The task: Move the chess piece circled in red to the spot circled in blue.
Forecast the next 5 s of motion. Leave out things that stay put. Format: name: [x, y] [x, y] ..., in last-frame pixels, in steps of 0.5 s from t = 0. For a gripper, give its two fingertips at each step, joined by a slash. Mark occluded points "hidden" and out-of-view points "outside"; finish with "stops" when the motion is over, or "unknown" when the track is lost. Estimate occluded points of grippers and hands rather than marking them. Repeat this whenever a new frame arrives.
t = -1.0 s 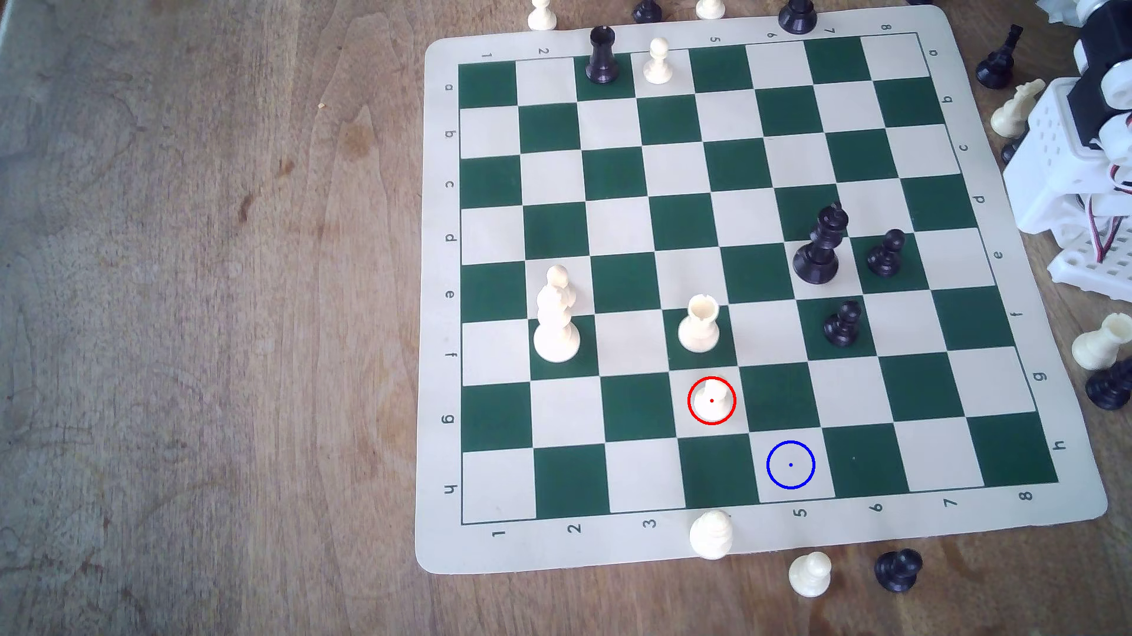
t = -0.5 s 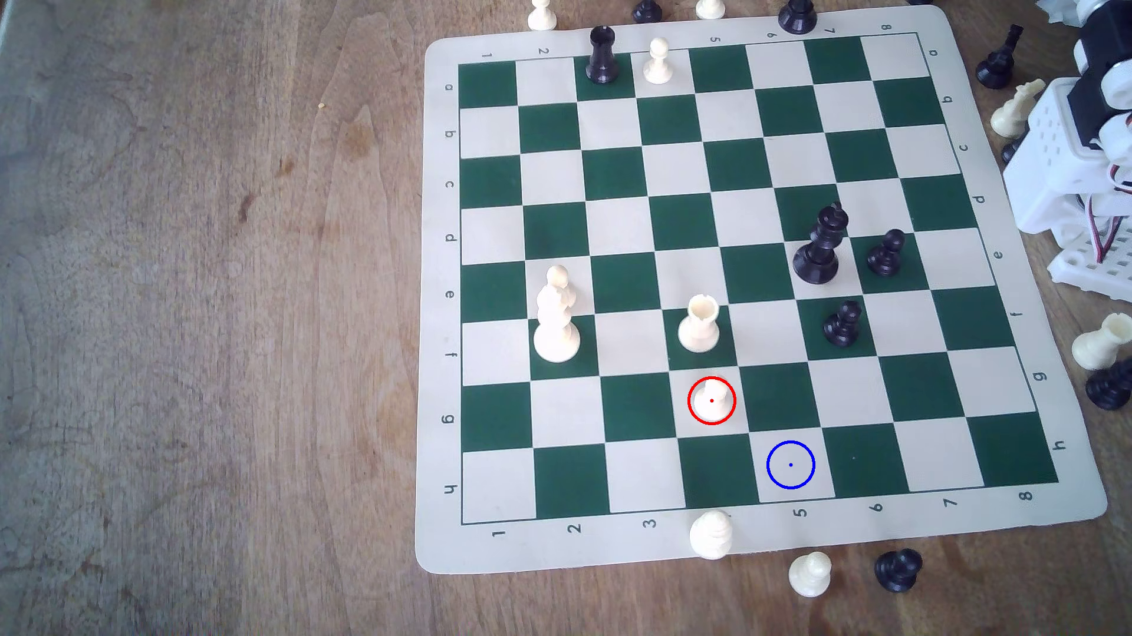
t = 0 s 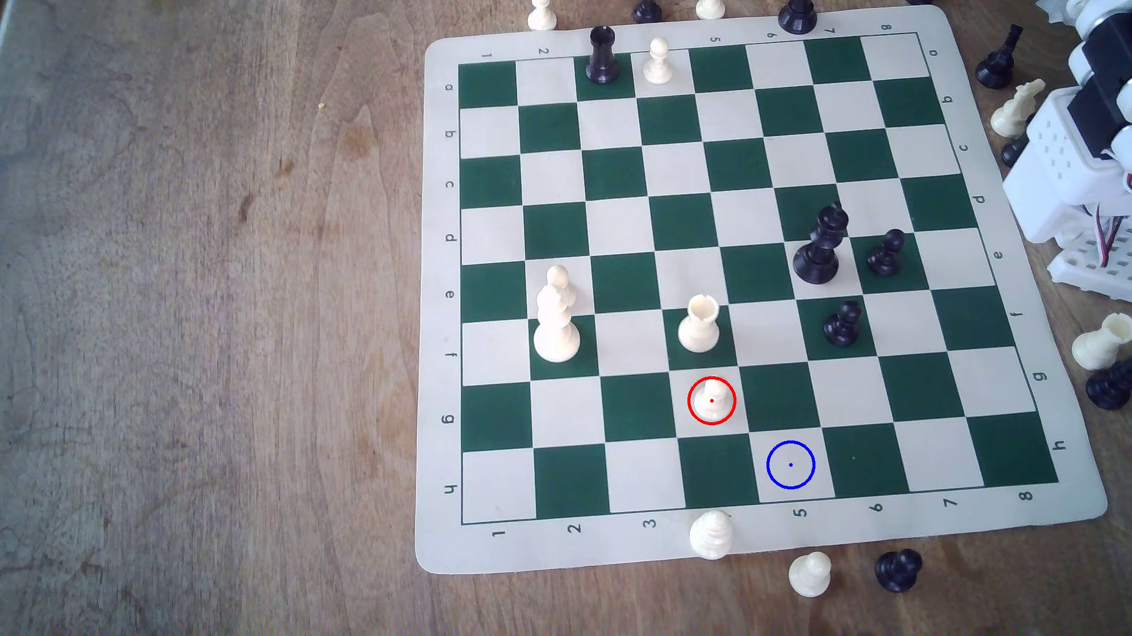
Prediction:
gripper: outside outside [738, 217]/[738, 217] [703, 273]/[703, 273] [729, 337]/[736, 352] [721, 389]/[732, 414] [703, 379]/[714, 408] [697, 369]/[708, 398] [701, 385]/[712, 414] [704, 387]/[713, 410] [704, 387]/[707, 397]

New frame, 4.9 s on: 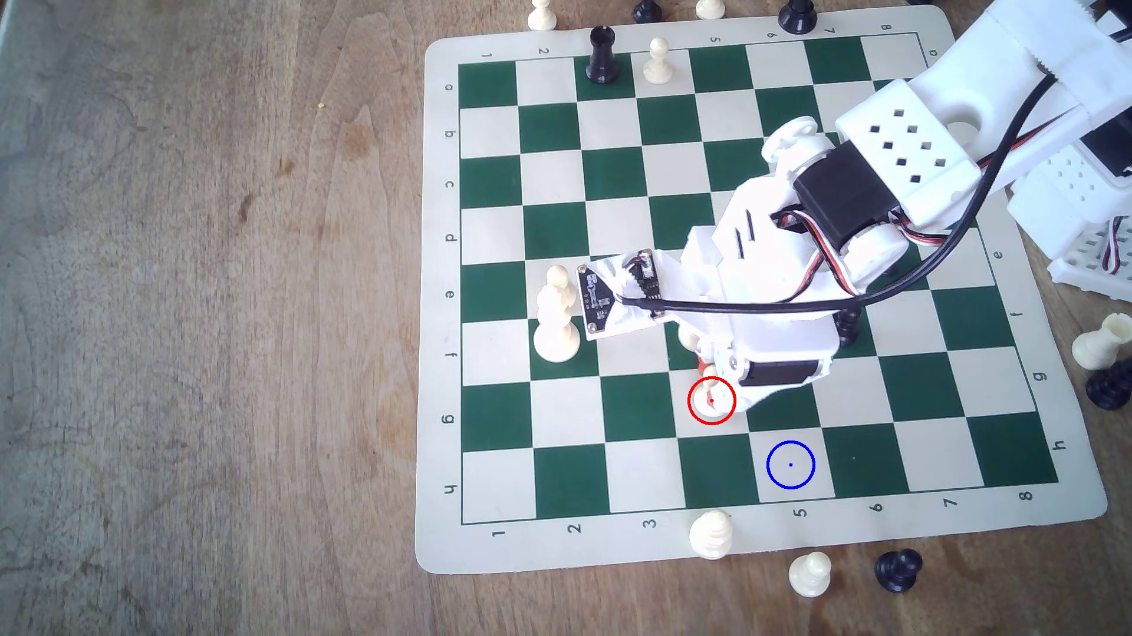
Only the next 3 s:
white pawn: [711, 396] [720, 390] [788, 420] [800, 442] [793, 454] [789, 462] [791, 463]
gripper: [704, 387]/[707, 397] [695, 369]/[699, 380] [788, 418]/[795, 429] [797, 442]/[804, 453] [781, 457]/[787, 467] [779, 457]/[788, 471] [787, 452]/[809, 488]

